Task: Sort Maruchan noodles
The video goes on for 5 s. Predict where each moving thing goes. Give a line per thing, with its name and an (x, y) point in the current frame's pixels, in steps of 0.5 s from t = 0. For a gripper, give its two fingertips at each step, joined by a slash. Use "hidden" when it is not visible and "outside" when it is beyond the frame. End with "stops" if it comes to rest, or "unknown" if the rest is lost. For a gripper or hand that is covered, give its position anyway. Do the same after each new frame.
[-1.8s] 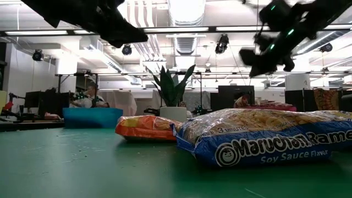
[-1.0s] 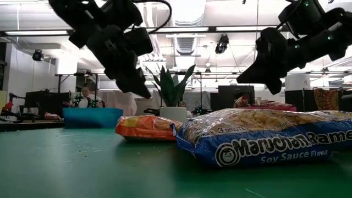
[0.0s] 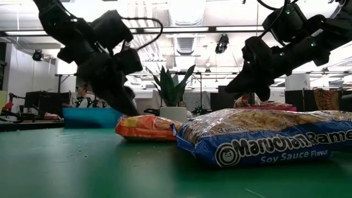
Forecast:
orange Maruchan noodle packet: (151, 128) (158, 125) (160, 123) (158, 114) (160, 106) (164, 98) (166, 93) (165, 91) (130, 51) (99, 10) (52, 2)
robot's left gripper: (139, 119)/(135, 114) (143, 133)/(141, 130) (138, 129)/(138, 128) (143, 94)/(143, 94) (144, 82)/(144, 82) (148, 73)/(148, 73) (148, 74)/(148, 74) (148, 61)/(145, 59) (123, 1)/outside outside outside
robot's right gripper: (225, 92)/(225, 92) (220, 84)/(220, 84) (219, 71)/(219, 71) (214, 59)/(215, 63) (200, 74)/(200, 84) (173, 87)/(169, 102) (158, 73)/(153, 85) (156, 76)/(155, 78) (128, 38)/(128, 40) outside outside

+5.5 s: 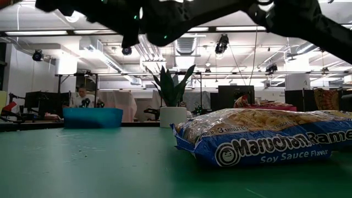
orange Maruchan noodle packet: (0, 2) (0, 23) (0, 32) (0, 41) (0, 46) (0, 44) (0, 44) hidden hidden hidden (1, 47)

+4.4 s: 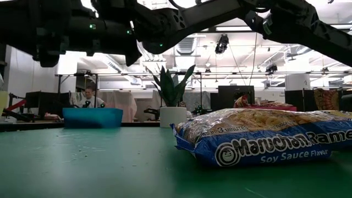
orange Maruchan noodle packet: hidden (1, 47) hidden hidden (0, 74) stops
blue Maruchan noodle packet: (263, 137) (263, 137) (263, 137) (263, 137) (263, 137) (263, 137) (263, 137) (263, 137) (263, 137) (249, 137) (223, 137)
robot's right gripper: outside outside outside (8, 4)/(10, 11) (13, 10)/(15, 17) (54, 15)/(54, 22) (149, 36)/(147, 42) (196, 65)/(194, 70) (285, 88)/(283, 90) (288, 121)/(287, 122) (222, 85)/(223, 85)

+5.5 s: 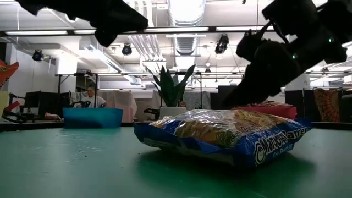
blue Maruchan noodle packet: hidden hidden hidden (199, 123) (197, 115) (194, 105) (191, 95) (156, 76) (125, 77) (103, 89) (104, 89)
robot's left gripper: (146, 25)/(146, 23) (160, 66)/(164, 58) (161, 101)/(172, 87) (167, 121)/(179, 110) (184, 125)/(192, 115) (188, 115)/(189, 115) (184, 83)/(184, 83) (158, 56)/(158, 56) (118, 65)/(118, 65) (105, 83)/(105, 83) (109, 78)/(109, 78)
robot's right gripper: (222, 107)/(222, 107) (224, 141)/(224, 141) (231, 148)/(231, 147) (231, 147)/(231, 147) (229, 146)/(229, 145) (222, 111)/(222, 112) (223, 45)/(223, 47) (223, 37)/(223, 38) (217, 33)/(217, 34) (216, 44)/(217, 44) (217, 47)/(218, 47)

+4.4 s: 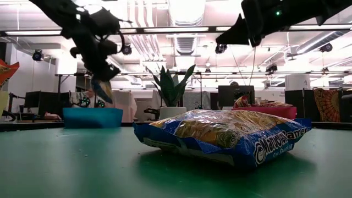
blue Maruchan noodle packet: (102, 89) (104, 89) (105, 90) (107, 97) (109, 105) stops
robot's left gripper: (104, 79)/(104, 79) (110, 79)/(110, 79) (107, 84)/(107, 84) (110, 91)/(110, 91) (110, 102)/(110, 102) (115, 105)/(116, 105) (112, 94)/(116, 94) (135, 68)/(137, 67) (153, 43)/(150, 37) (148, 37)/(143, 28) (147, 30)/(142, 19)
robot's right gripper: (216, 42)/(217, 43) (217, 47)/(218, 47) (218, 49)/(219, 49) (219, 50)/(219, 50) (219, 50)/(219, 50) (219, 50)/(219, 50) (218, 50)/(219, 50) (218, 48)/(218, 49) (220, 39)/(219, 42) (211, 21)/(210, 26) (244, 54)/(242, 59)

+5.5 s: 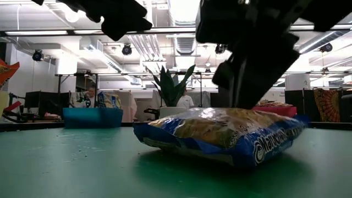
blue Maruchan noodle packet: (222, 136) (176, 127) (173, 125) (175, 125) (179, 122) (178, 121) (180, 121) (182, 120) (180, 111) (165, 75) (153, 45)
robot's left gripper: (149, 25)/(145, 13) (151, 27)/(147, 16) (151, 40)/(151, 32) (148, 61)/(150, 52) (147, 66)/(152, 50) (157, 97)/(167, 83) (165, 120)/(177, 111) (172, 121)/(179, 116) (175, 111)/(175, 110) (169, 71)/(169, 71) (142, 31)/(142, 31)
robot's right gripper: (240, 113)/(237, 116) (188, 118)/(188, 118) (188, 96)/(188, 96) (204, 126)/(204, 126) (208, 136)/(209, 136) (206, 137)/(207, 136) (207, 137)/(207, 137) (205, 136)/(206, 136) (203, 103)/(203, 103) (207, 40)/(207, 41) (209, 35)/(209, 36)

